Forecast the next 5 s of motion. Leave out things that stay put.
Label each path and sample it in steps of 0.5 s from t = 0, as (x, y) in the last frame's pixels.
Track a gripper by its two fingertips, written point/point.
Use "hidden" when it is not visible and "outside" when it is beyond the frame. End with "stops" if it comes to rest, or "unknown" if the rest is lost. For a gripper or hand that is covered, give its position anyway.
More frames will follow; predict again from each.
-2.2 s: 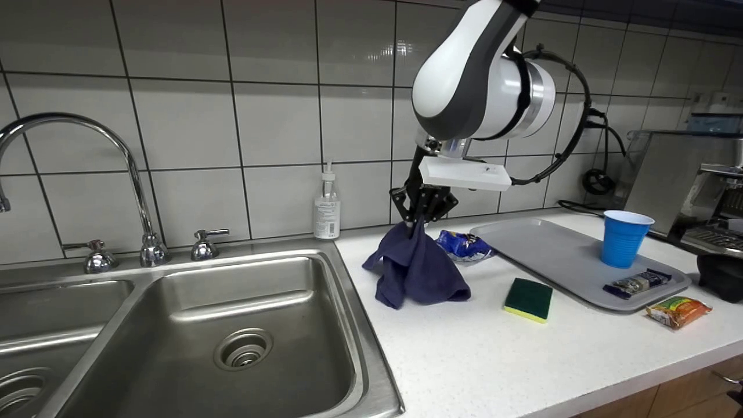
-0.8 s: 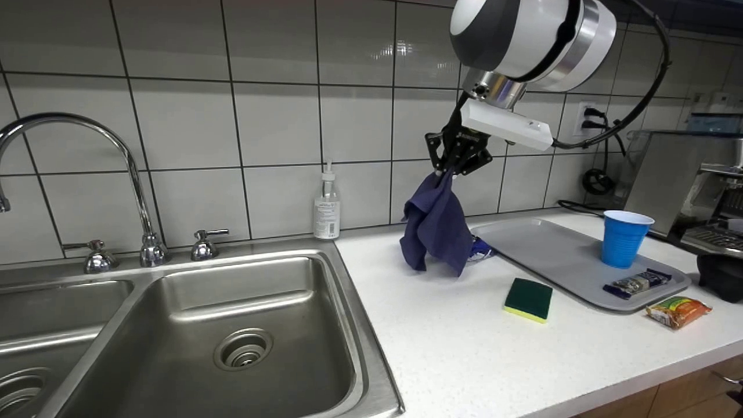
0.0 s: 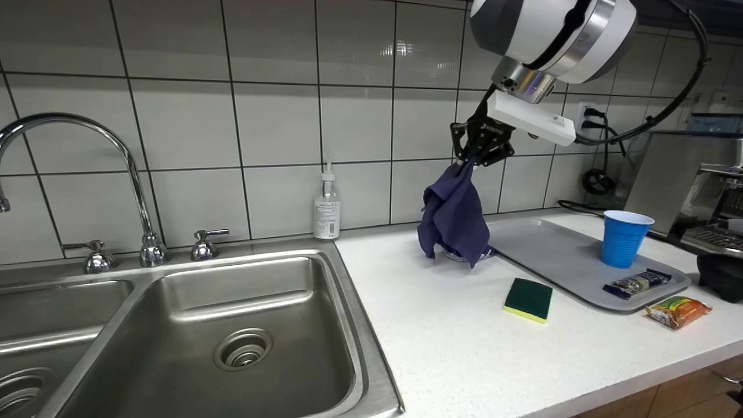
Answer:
dark purple cloth: (454, 217) (461, 212) (476, 206) (500, 206) (511, 205) (522, 203) (530, 207) (536, 210) (537, 213) (537, 221) (537, 229)
gripper: (460, 176)/(457, 175) (470, 170)/(467, 169) (485, 163)/(483, 162) (504, 163)/(501, 162) (515, 162)/(513, 161) (524, 164)/(522, 162) (531, 168)/(529, 167) (540, 172)/(537, 171) (545, 177)/(542, 176) (548, 183)/(546, 182) (552, 189)/(549, 188)

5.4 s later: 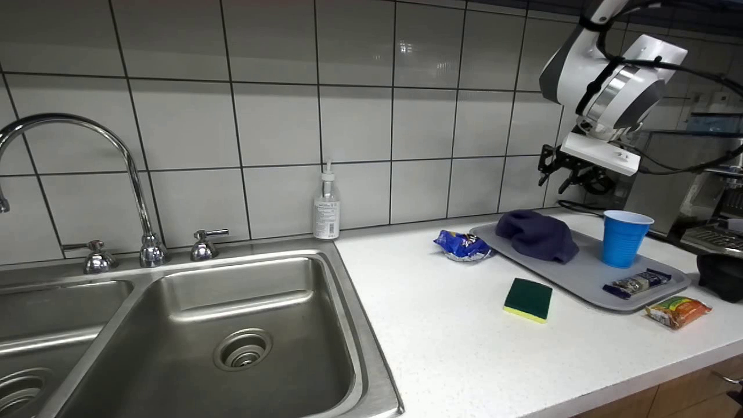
gripper: (560, 191)/(541, 185) (570, 191)/(535, 180) (564, 191)/(530, 180) (559, 195)/(525, 185) (554, 200)/(520, 191) (542, 201)/(508, 194) (530, 204)/(500, 202) (527, 205)/(498, 204) (527, 206)/(499, 205) (522, 206)/(495, 208) (506, 212)/(480, 215)

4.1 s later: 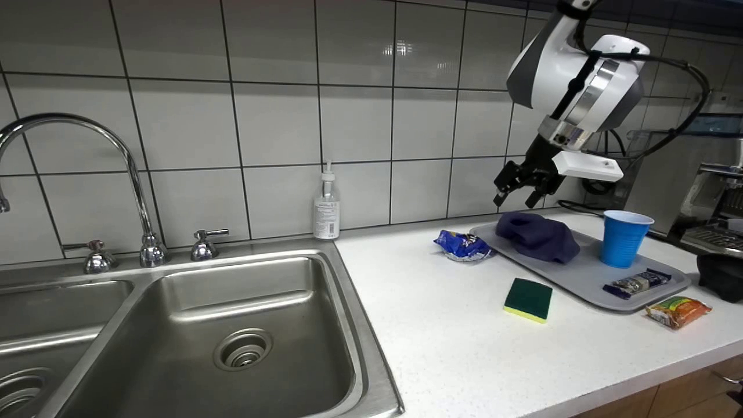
crumpled blue snack bag: (463, 246) (463, 246) (463, 246) (463, 246) (463, 246) (463, 246) (464, 246) (464, 245) (464, 245) (461, 236) (468, 231)
gripper: (527, 206)/(499, 206) (518, 208)/(491, 210) (502, 213)/(477, 217) (494, 220)/(471, 225) (487, 224)/(467, 233) (486, 227)/(469, 238) (486, 229)/(470, 240) (479, 237)/(473, 241) (475, 239)/(474, 239) (470, 233)/(470, 233) (476, 223)/(476, 223)

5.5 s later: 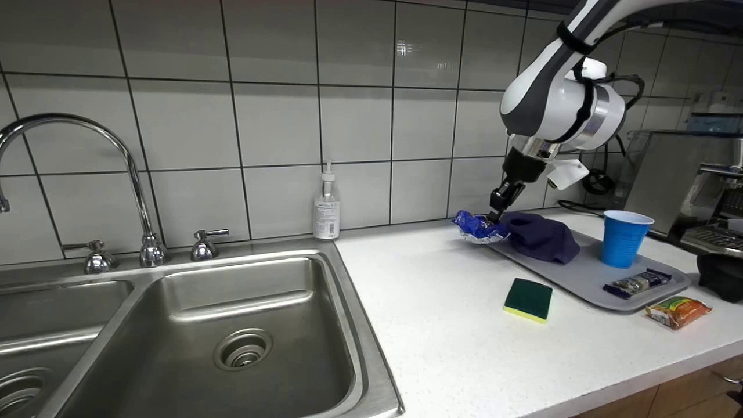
crumpled blue snack bag: (481, 228) (496, 231) (519, 237) (543, 244) (562, 250) (568, 256) (574, 262) (578, 265) stops
gripper: (492, 221)/(492, 221) (508, 223)/(508, 223) (531, 226)/(531, 227) (557, 235)/(557, 235) (581, 240)/(580, 240) (590, 244)/(590, 244) (589, 252)/(589, 252) (588, 257)/(588, 257) (591, 256)/(589, 257) (595, 247)/(581, 258) (591, 235)/(571, 251)

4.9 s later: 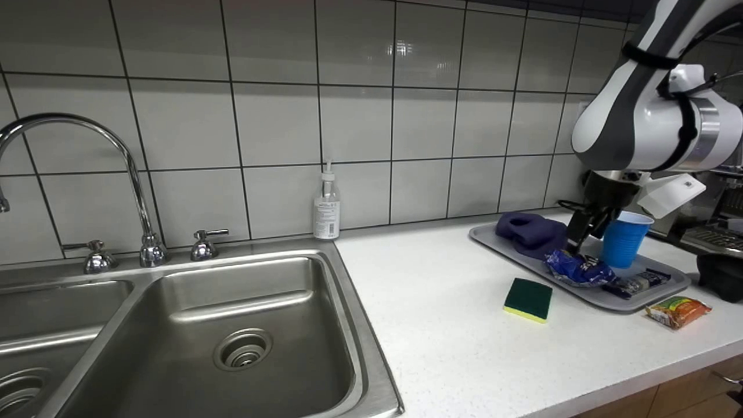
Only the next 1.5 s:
gripper: (594, 237)/(573, 253) (587, 234)/(568, 250) (590, 232)/(576, 248) (600, 229)/(588, 244)

